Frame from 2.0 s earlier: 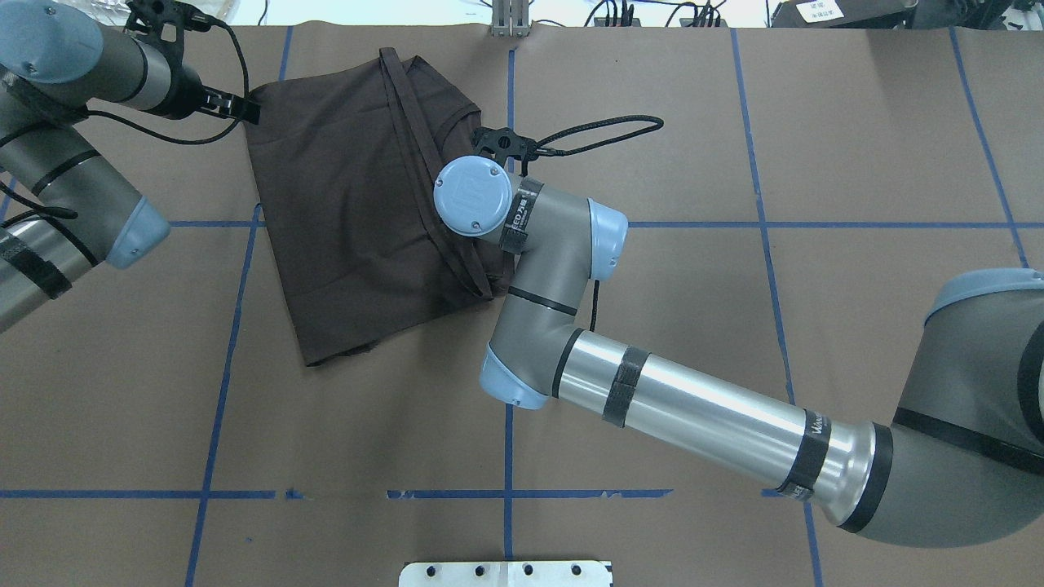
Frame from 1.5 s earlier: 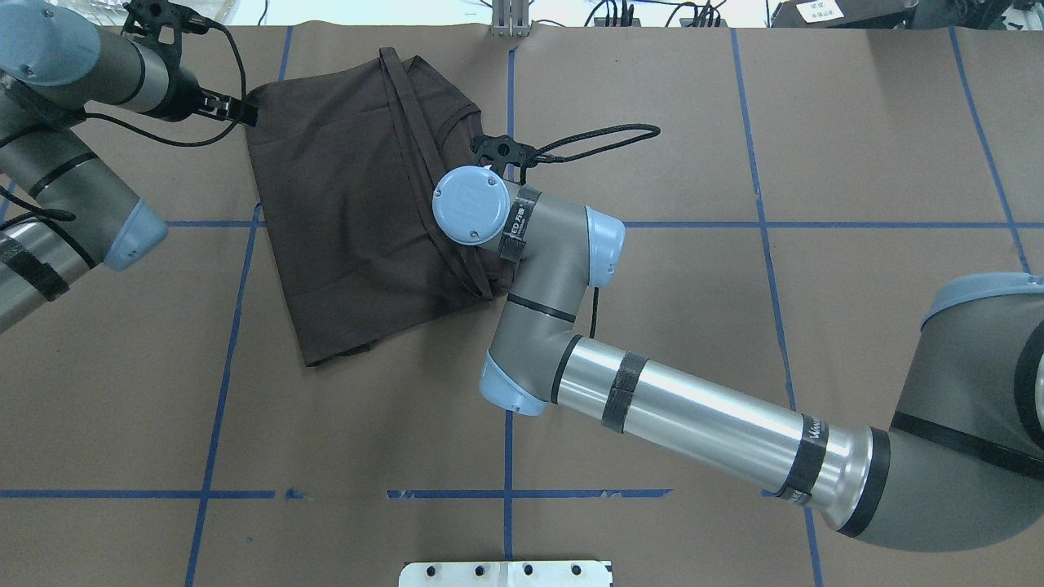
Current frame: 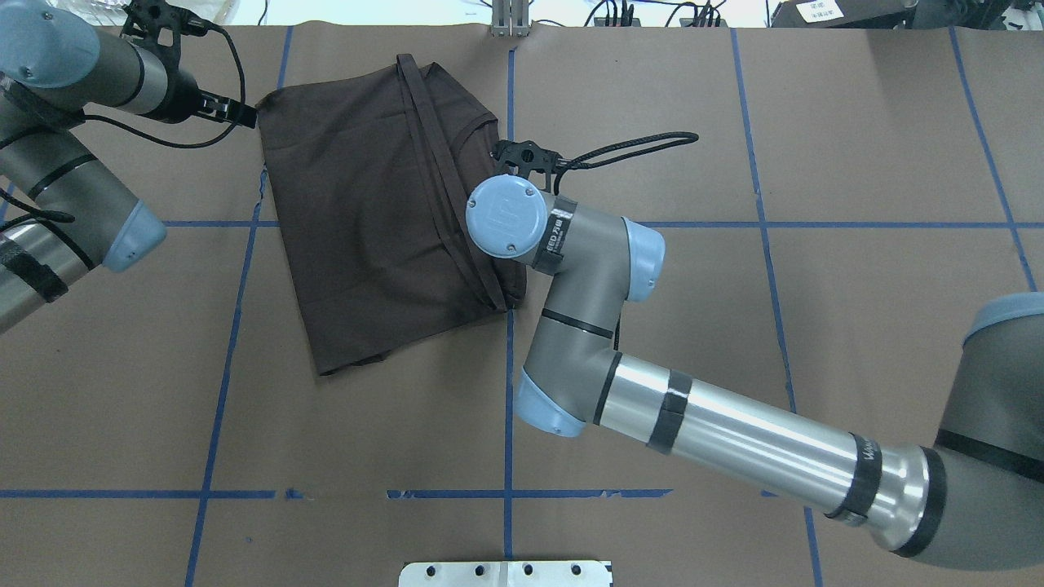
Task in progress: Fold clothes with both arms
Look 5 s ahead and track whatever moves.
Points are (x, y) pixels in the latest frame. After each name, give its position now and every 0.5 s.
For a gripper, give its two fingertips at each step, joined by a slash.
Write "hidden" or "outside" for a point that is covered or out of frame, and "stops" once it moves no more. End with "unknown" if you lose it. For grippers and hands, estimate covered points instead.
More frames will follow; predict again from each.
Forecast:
dark brown T-shirt: (390, 210) (468, 269) (540, 323) (540, 324) (540, 324) (540, 324) (540, 324) (540, 324) (543, 327) (550, 333) (551, 334)
robot's right gripper: (518, 235)/(519, 235) (600, 324)/(601, 325) (659, 398)/(660, 398) (619, 415)/(661, 413) (588, 459)/(652, 442) (609, 478)/(640, 465) (613, 482)/(631, 475) (620, 473)/(621, 472) (634, 468)/(635, 468) (647, 490)/(649, 490) (625, 497)/(662, 492)

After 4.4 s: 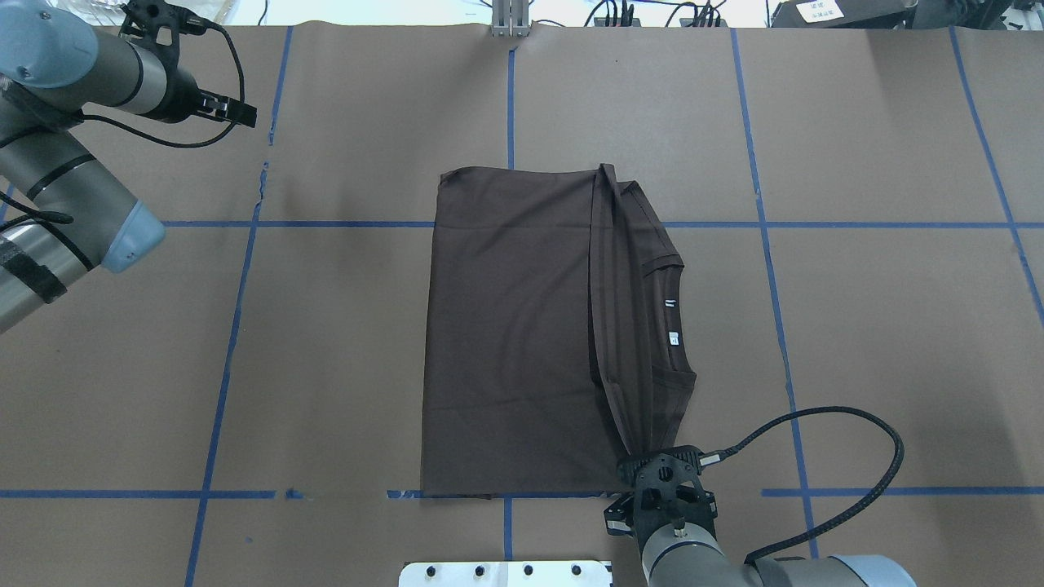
robot's left gripper: (199, 108)/(254, 122) (199, 108)/(253, 121) (199, 108)/(254, 122) (200, 108)/(254, 122) (200, 108)/(254, 122) (200, 108)/(254, 122) (200, 108)/(255, 121) (198, 108)/(252, 122) (234, 150)/(288, 154) (340, 280)/(393, 272) (409, 406)/(451, 387)
robot's right gripper: (647, 483)/(648, 483) (632, 498)/(660, 495) (609, 468)/(674, 453) (586, 428)/(649, 409) (600, 431)/(660, 410) (617, 427)/(676, 405) (650, 411)/(708, 386) (672, 407)/(733, 383) (629, 391)/(693, 380) (629, 381)/(691, 391) (627, 378)/(688, 393)

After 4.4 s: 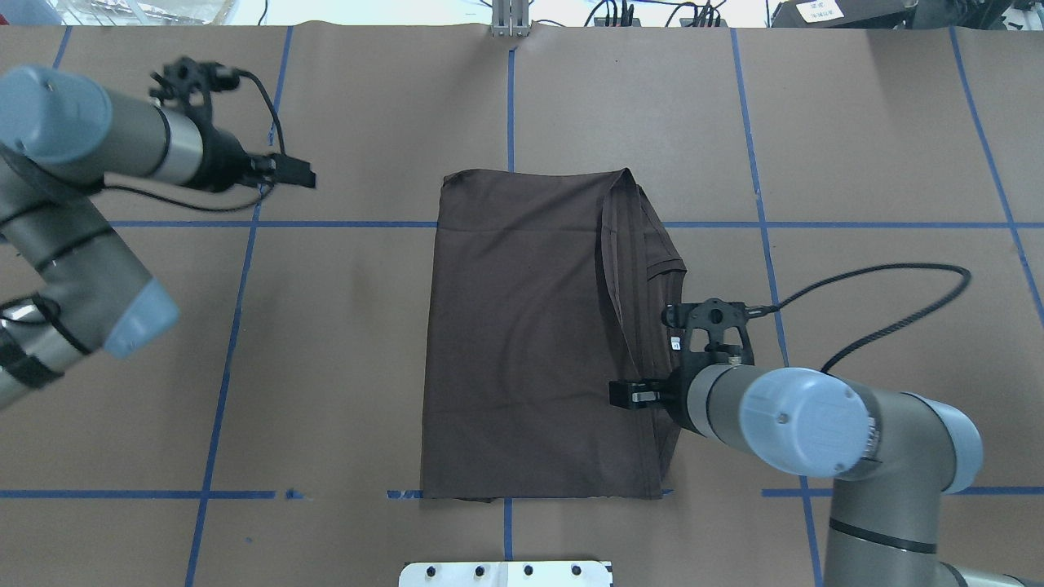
robot's left gripper: (312, 242)/(365, 238) (393, 379)/(443, 360) (430, 449)/(456, 437) (419, 467)/(445, 456) (419, 485)/(445, 474) (425, 489)/(447, 480) (435, 482)/(436, 481) stops
robot's right gripper: (628, 383)/(690, 389) (628, 379)/(688, 393) (628, 378)/(688, 393) (629, 378)/(689, 392) (629, 378)/(690, 393) (630, 377)/(690, 392) (630, 377)/(690, 392) (611, 400)/(670, 423) (617, 449)/(661, 470) (623, 454)/(666, 473) (626, 453)/(669, 472)

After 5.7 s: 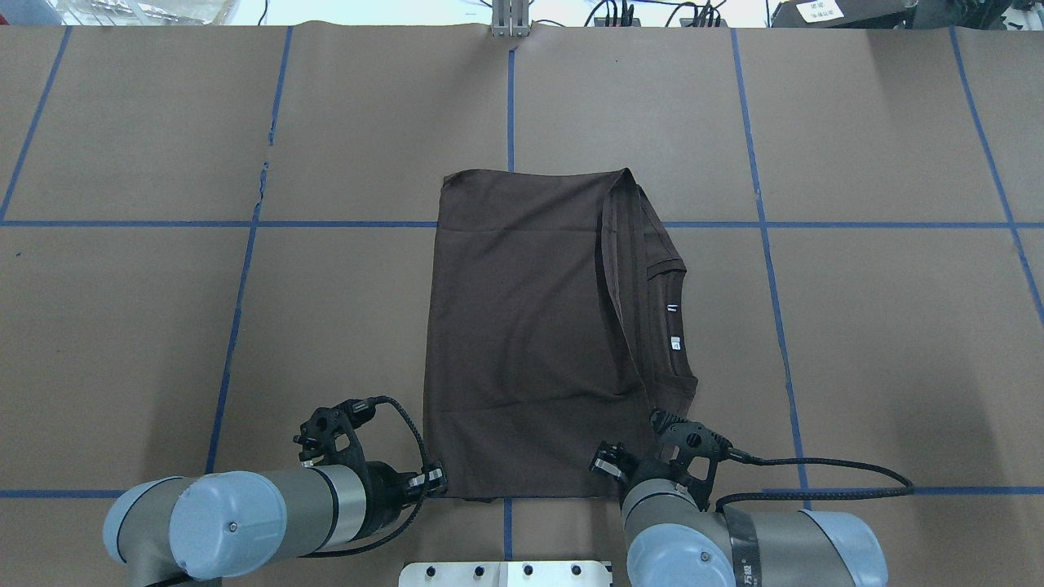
dark brown T-shirt: (551, 334) (551, 334) (551, 334) (551, 334) (551, 334) (551, 335) (551, 336) (541, 358) (522, 406) (520, 385) (520, 354)
robot's left gripper: (442, 484)/(443, 483) (441, 484)/(442, 483) (441, 485)/(442, 485) (441, 486)/(442, 485) (441, 486)/(442, 485) (441, 486)/(442, 485) (442, 486)/(443, 485) (440, 501)/(441, 501) (409, 536)/(410, 535) (402, 478)/(404, 477) (397, 393)/(398, 392)
robot's right gripper: (621, 451)/(663, 470) (624, 447)/(666, 467) (628, 450)/(670, 470) (632, 452)/(673, 472) (633, 453)/(672, 471) (639, 455)/(663, 467) (646, 460)/(648, 461) (644, 454)/(646, 455) (670, 467)/(673, 468) (638, 414)/(641, 416) (619, 334)/(621, 336)

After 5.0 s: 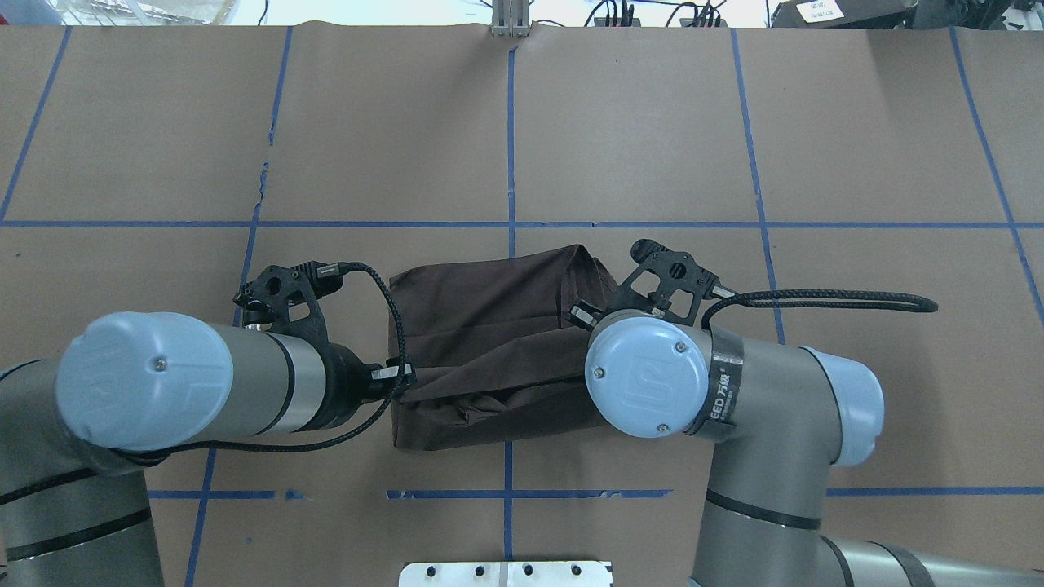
robot's left gripper: (396, 387)/(398, 386) (399, 346)/(401, 345) (397, 327)/(398, 327) (385, 330)/(417, 324) (382, 359)/(443, 352) (401, 387)/(461, 380) (405, 374)/(465, 366) (400, 341)/(459, 331) (385, 283)/(443, 271) (358, 238)/(417, 232) (328, 226)/(389, 226)
robot's right gripper: (616, 329)/(619, 330) (593, 293)/(595, 294) (595, 283)/(597, 284) (582, 279)/(609, 288) (566, 276)/(629, 287) (576, 274)/(641, 281) (580, 273)/(645, 280) (583, 272)/(648, 279) (584, 272)/(649, 279) (573, 280)/(639, 288) (560, 315)/(622, 319)

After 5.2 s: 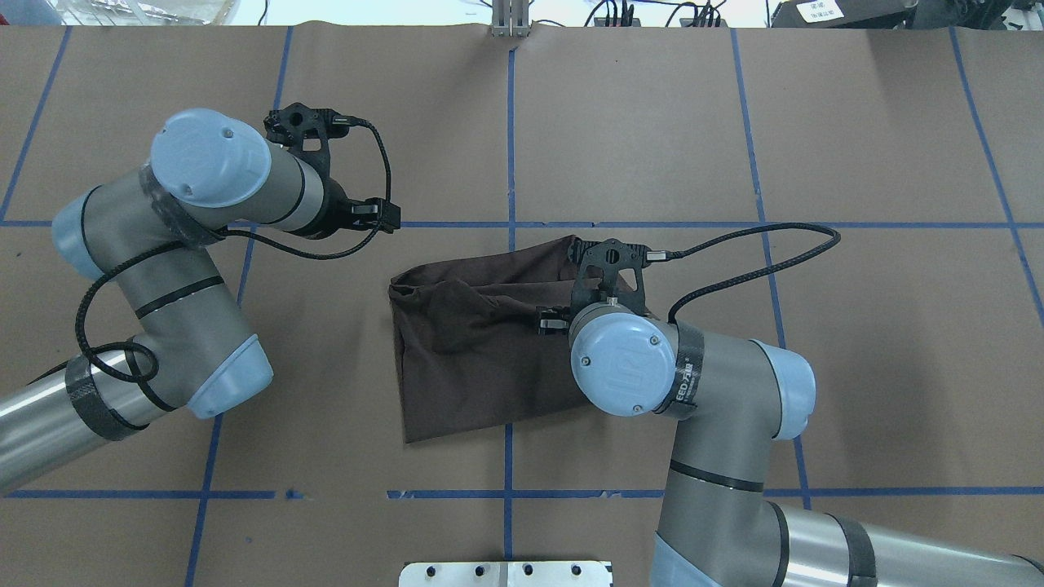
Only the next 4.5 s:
robot's left gripper: (325, 226)/(386, 227) (323, 226)/(384, 227) (322, 227)/(383, 227) (320, 229)/(380, 230) (319, 230)/(380, 231) (319, 230)/(379, 230) (318, 230)/(379, 231) (319, 231)/(380, 231) (319, 230)/(380, 230) (335, 248)/(396, 244)
robot's right gripper: (565, 318)/(618, 321) (582, 317)/(614, 318) (585, 319)/(618, 319) (589, 315)/(622, 315) (580, 313)/(612, 312) (571, 331)/(603, 330) (581, 324)/(613, 323) (601, 280)/(631, 280) (616, 215)/(645, 216) (596, 196)/(628, 198)

